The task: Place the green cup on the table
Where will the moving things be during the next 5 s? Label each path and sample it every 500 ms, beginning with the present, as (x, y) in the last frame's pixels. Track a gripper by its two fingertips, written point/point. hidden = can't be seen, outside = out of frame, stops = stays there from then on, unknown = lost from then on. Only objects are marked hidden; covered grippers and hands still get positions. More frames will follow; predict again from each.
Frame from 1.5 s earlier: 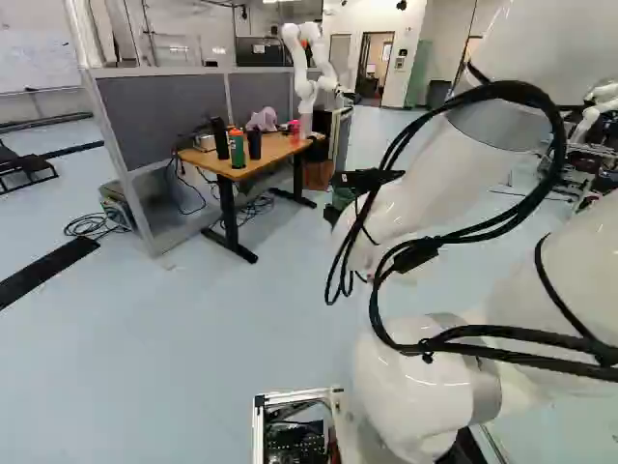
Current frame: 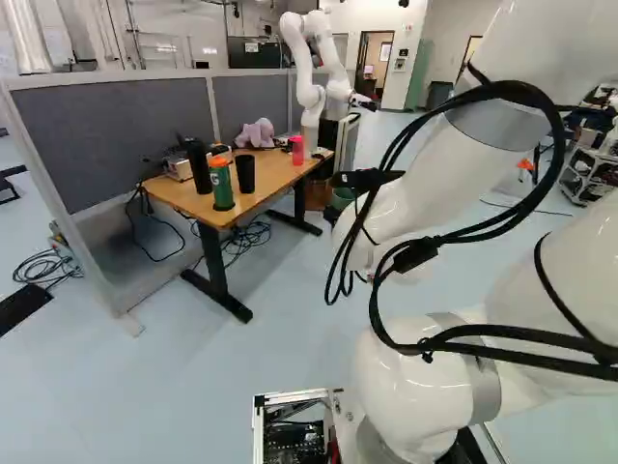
green cup: (344, 209) (344, 209) (343, 207) (328, 199) (310, 191) (296, 189) (284, 190) (272, 192) (262, 191) stops
black robot gripper: (327, 209)/(353, 204) (327, 209)/(353, 204) (326, 207)/(352, 202) (313, 200)/(339, 195) (297, 191)/(322, 187) (283, 188)/(308, 184) (271, 188)/(295, 185) (260, 191)/(283, 187) (249, 190)/(273, 187) (242, 191)/(275, 186) (239, 191)/(277, 186)

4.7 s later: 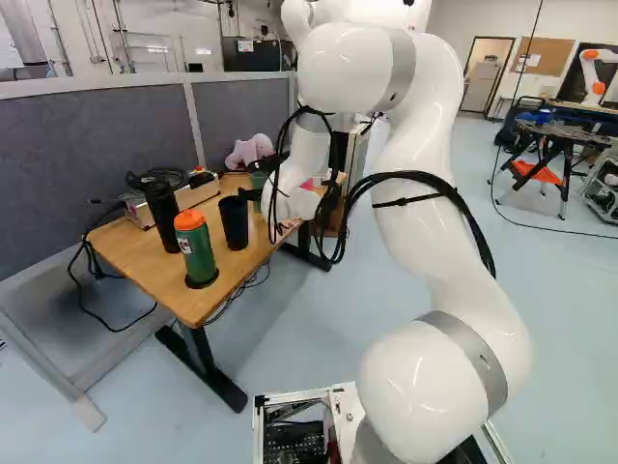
black robot gripper: (239, 191)/(277, 186) (239, 191)/(277, 186) (240, 191)/(278, 185) (242, 189)/(280, 183) (247, 188)/(286, 183) (256, 193)/(295, 187) (266, 199)/(306, 192) (276, 205)/(316, 197) (285, 208)/(326, 200) (296, 209)/(337, 201) (306, 211)/(347, 203)

